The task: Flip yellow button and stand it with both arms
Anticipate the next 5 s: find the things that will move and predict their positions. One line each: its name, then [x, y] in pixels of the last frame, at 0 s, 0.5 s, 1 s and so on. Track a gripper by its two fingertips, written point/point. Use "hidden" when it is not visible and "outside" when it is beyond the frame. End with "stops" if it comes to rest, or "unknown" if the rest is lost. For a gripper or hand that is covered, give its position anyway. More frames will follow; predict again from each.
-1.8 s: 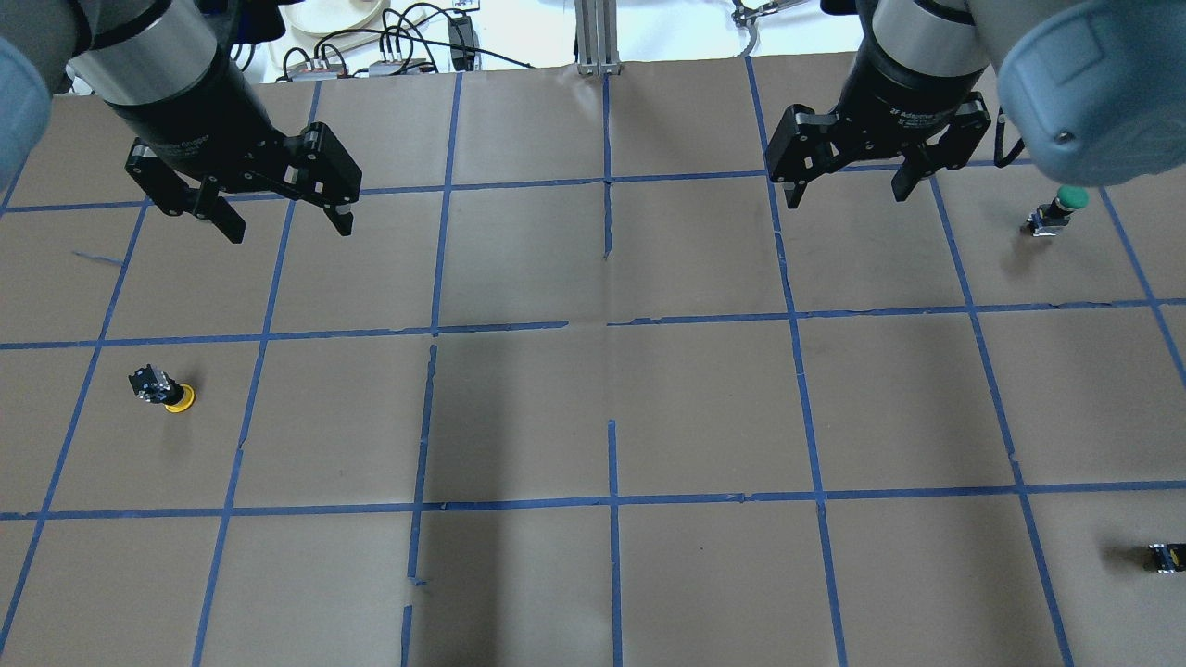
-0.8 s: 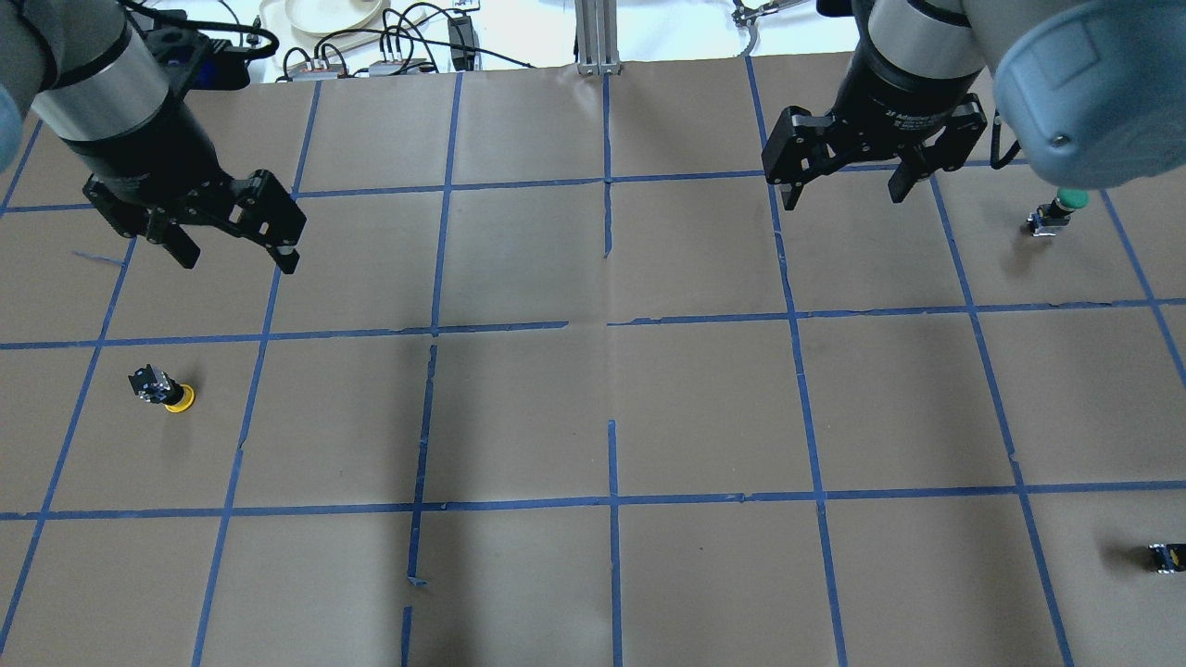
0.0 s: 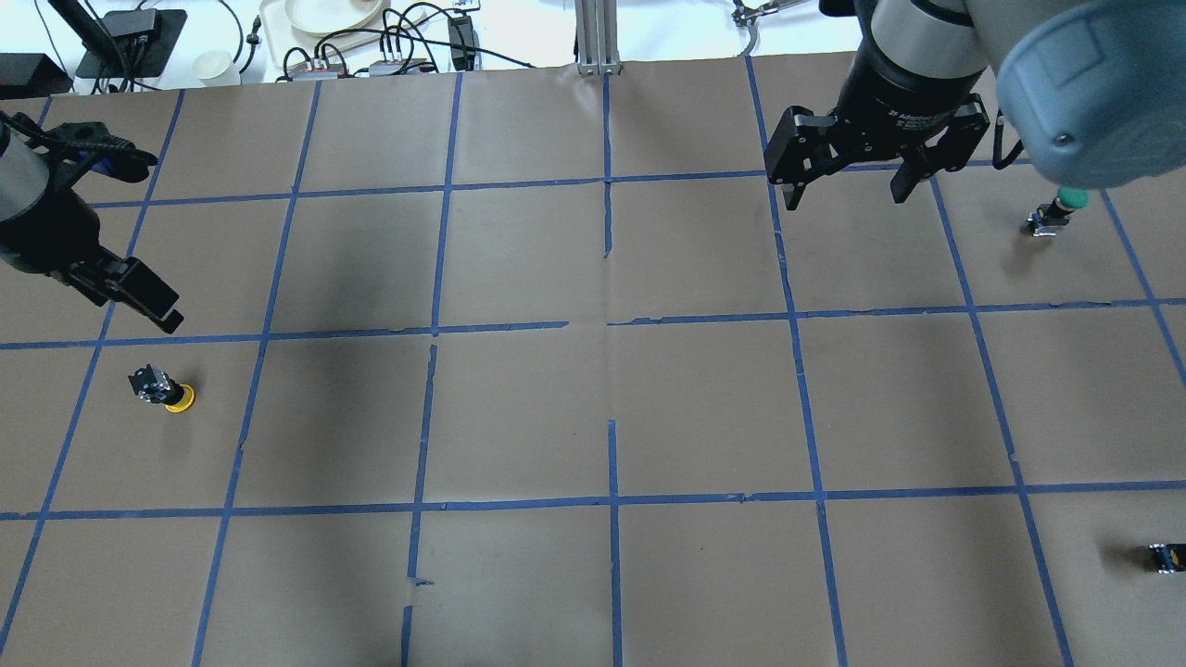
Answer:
yellow push button: [161, 389] [161, 389] [161, 389] [161, 389] [164, 388] [172, 371] [215, 341] [314, 303] [456, 241] [608, 162] [657, 147]
robot's left gripper: [111, 299]/[178, 322] [94, 309]/[140, 346] [112, 339]/[140, 382] [134, 365]/[157, 411] [139, 367]/[157, 402] [152, 361]/[162, 382] [175, 329]/[185, 346] [314, 293]/[325, 295] [489, 222]/[495, 205] [607, 175]/[605, 149] [651, 162]/[645, 133]
robot's right gripper: [792, 202]/[890, 196] [792, 202]/[890, 196] [792, 202]/[890, 196] [791, 202]/[890, 197] [792, 202]/[890, 196] [792, 202]/[891, 196] [797, 190]/[897, 184] [854, 118]/[963, 120] [853, 91]/[937, 140] [793, 0]/[825, 112] [758, 23]/[765, 148]

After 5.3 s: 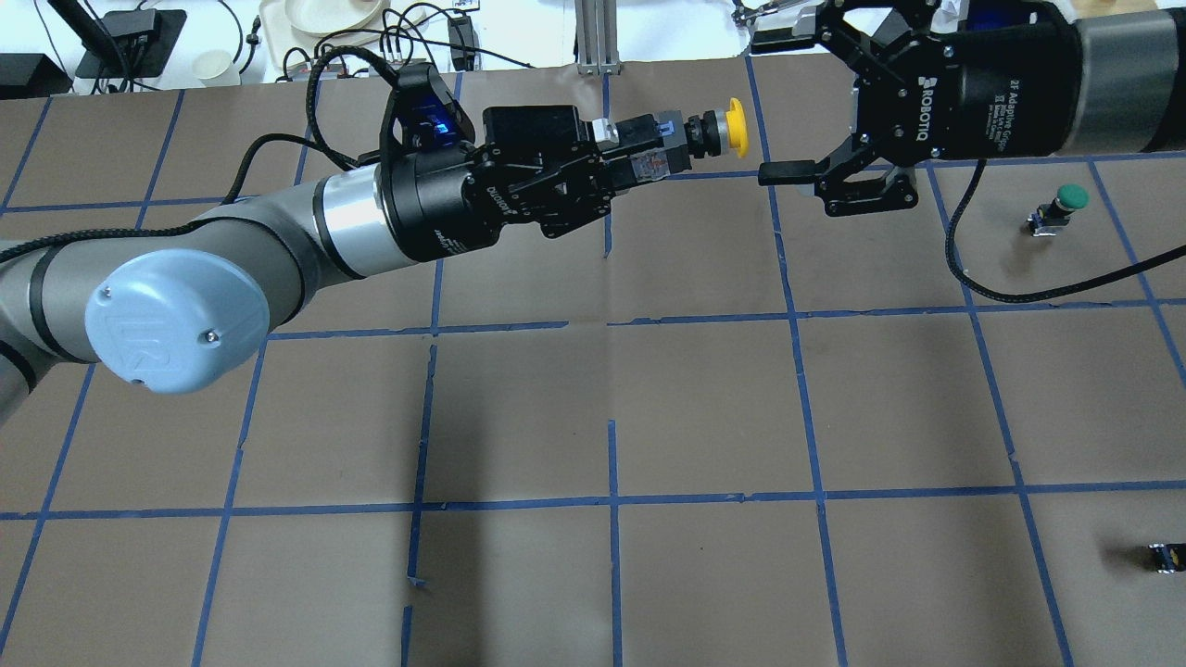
yellow push button: [684, 143] [692, 141] [698, 139] [701, 137] [706, 138] [717, 141] [772, 206] [829, 272] [898, 330] [995, 379] [1073, 379]
robot's left gripper: [665, 161]/[659, 131] [672, 161]/[666, 132] [677, 162]/[671, 133] [677, 162]/[672, 133] [665, 180]/[651, 120] [609, 208]/[605, 154] [513, 262]/[534, 231] [409, 275]/[457, 264] [340, 260]/[411, 255] [295, 234]/[384, 237] [296, 231]/[387, 236]
robot's right gripper: [750, 47]/[756, 168] [730, 54]/[738, 169] [717, 63]/[724, 152] [712, 82]/[717, 136] [713, 82]/[718, 135] [730, 82]/[737, 131] [780, 118]/[798, 154] [812, 214]/[839, 225] [871, 361]/[893, 342] [969, 398]/[977, 368] [1069, 395]/[1062, 361]

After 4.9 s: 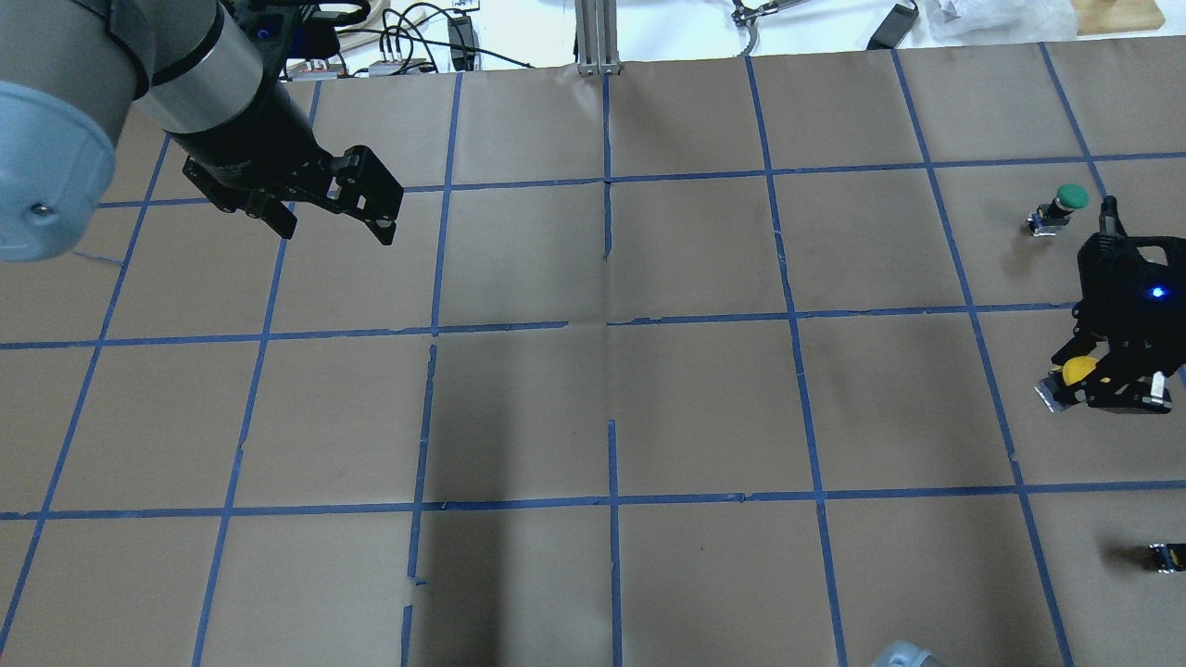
yellow push button: [1067, 382] [1095, 372] [1147, 369] [1143, 365] [1132, 370] [1121, 378] stops
robot's left gripper: [296, 232]/[387, 237] [296, 229]/[387, 234] [296, 228]/[387, 233] [296, 228]/[386, 233] [288, 210]/[381, 215] stops
robot's right gripper: [1056, 397]/[1052, 365] [1092, 396]/[1070, 365] [1159, 392]/[1126, 368] [1171, 387]/[1135, 369] [1151, 382]/[1115, 366] [1158, 387]/[1097, 359] outside/[1142, 282] [1178, 242]/[1101, 177] [1026, 183]/[981, 109] [858, 174]/[866, 107] [768, 175]/[823, 125]

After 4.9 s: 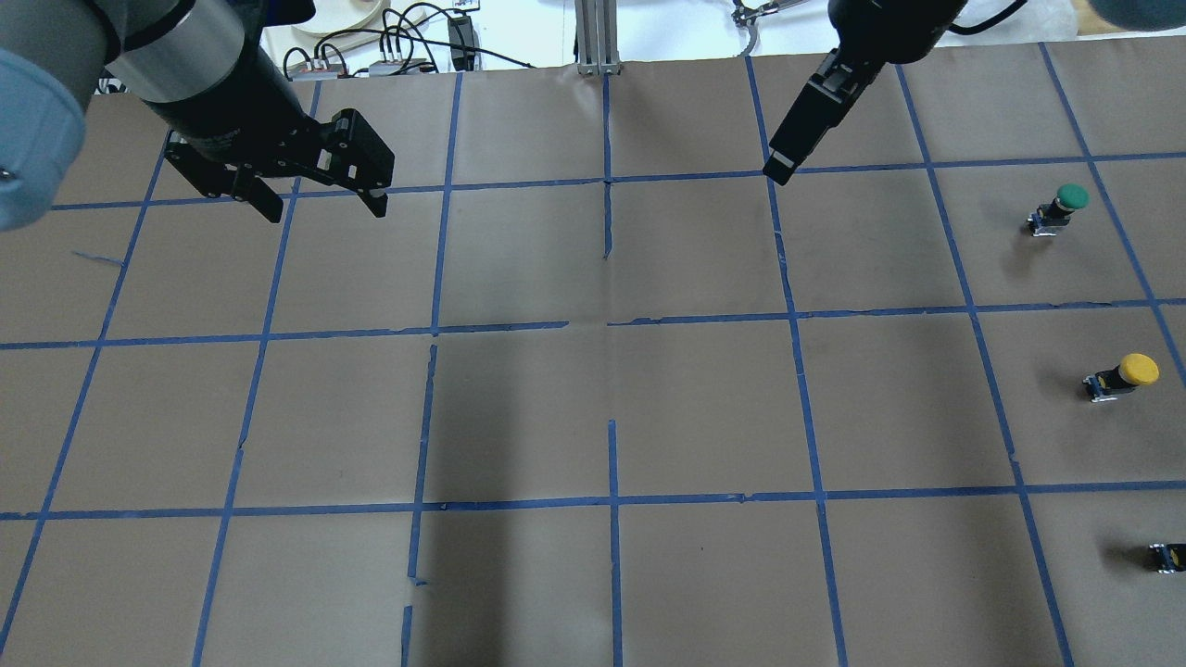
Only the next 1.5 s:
robot's right gripper: [774, 177]/[819, 123] [749, 179]/[821, 136] [738, 172]/[824, 134] [750, 143]/[846, 117]

